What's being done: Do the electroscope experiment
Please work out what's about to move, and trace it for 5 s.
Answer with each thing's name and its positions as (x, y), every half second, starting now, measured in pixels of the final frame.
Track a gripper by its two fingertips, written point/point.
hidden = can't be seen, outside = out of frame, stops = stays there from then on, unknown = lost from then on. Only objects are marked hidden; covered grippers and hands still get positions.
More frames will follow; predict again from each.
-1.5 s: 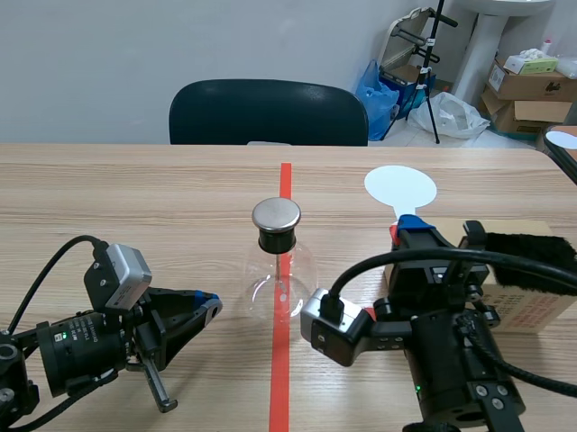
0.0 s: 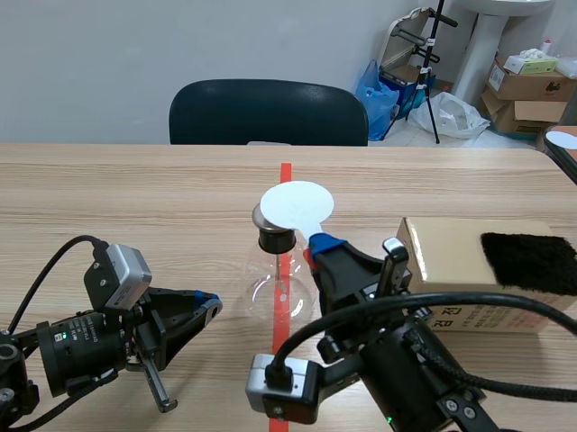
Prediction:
white paddle with red-taped handle: (302, 218) (301, 218) (301, 218) (313, 215) (374, 202) (406, 200) stops
robot's right gripper: (319, 252)/(319, 251) (306, 258)/(306, 257) (306, 258)/(306, 257) (328, 248)/(328, 247) (381, 234)/(381, 233) (407, 232)/(407, 230) stops

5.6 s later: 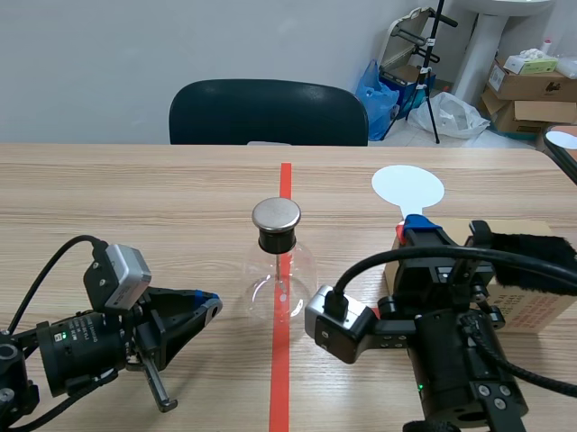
white paddle with red-taped handle: (409, 199) (409, 199) (409, 199) (410, 199) (432, 206) (463, 226) (464, 249) (464, 273) (463, 274) (455, 269) (453, 273)
robot's left gripper: (221, 304)/(221, 304) (221, 299)/(221, 299) (221, 299)/(221, 299) (221, 299)/(221, 299) (221, 299)/(221, 299) (196, 295)/(196, 295) (126, 342)/outside (118, 315)/outside (115, 312)/outside (117, 317)/outside (118, 319)/outside
robot's right gripper: (411, 231)/(411, 230) (411, 231)/(411, 230) (411, 231)/(411, 230) (411, 231)/(411, 230) (442, 241)/(443, 240) (480, 255)/(480, 254) (482, 263)/(483, 261) (471, 305)/(471, 304) (468, 309)/(468, 308) (461, 302)/(461, 301) (459, 310)/(459, 309)

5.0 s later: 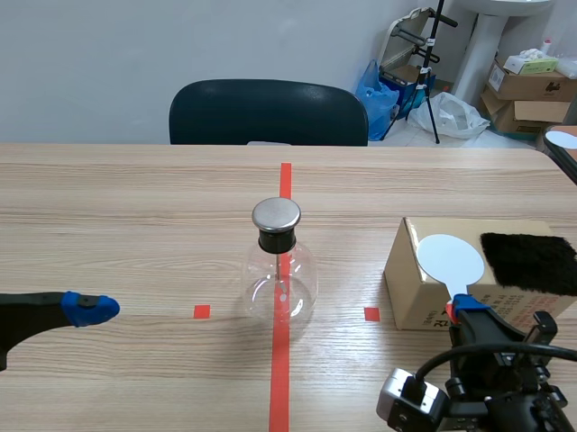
robot's right gripper: (459, 310)/(459, 309) (458, 313)/(460, 307) (450, 330)/(470, 287) (446, 338)/(475, 276) stops

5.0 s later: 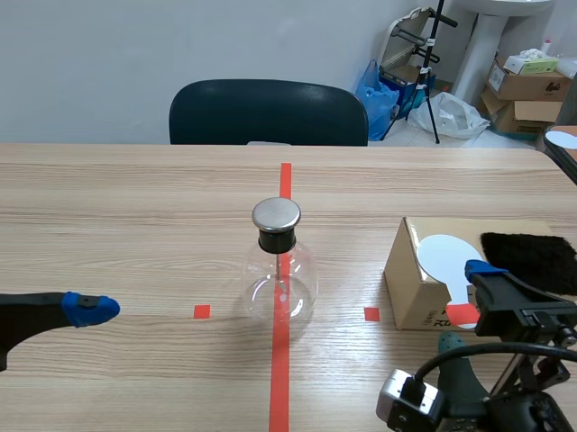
robot's left gripper: (118, 319)/outside (118, 319)/outside (118, 319)/outside (118, 320)/outside (118, 320)/outside (123, 322)/outside (115, 279)/(159, 384) (88, 237)/(145, 318) (98, 192)/(182, 263) stops
robot's right gripper: (445, 339)/(474, 276) (445, 339)/(474, 276) (447, 338)/(476, 276) (456, 390)/(483, 324) (510, 401)/outside (529, 274)/outside (473, 199)/(563, 128) (444, 234)/(524, 171) (485, 252)/(565, 183) (505, 295)/outside (505, 296)/outside

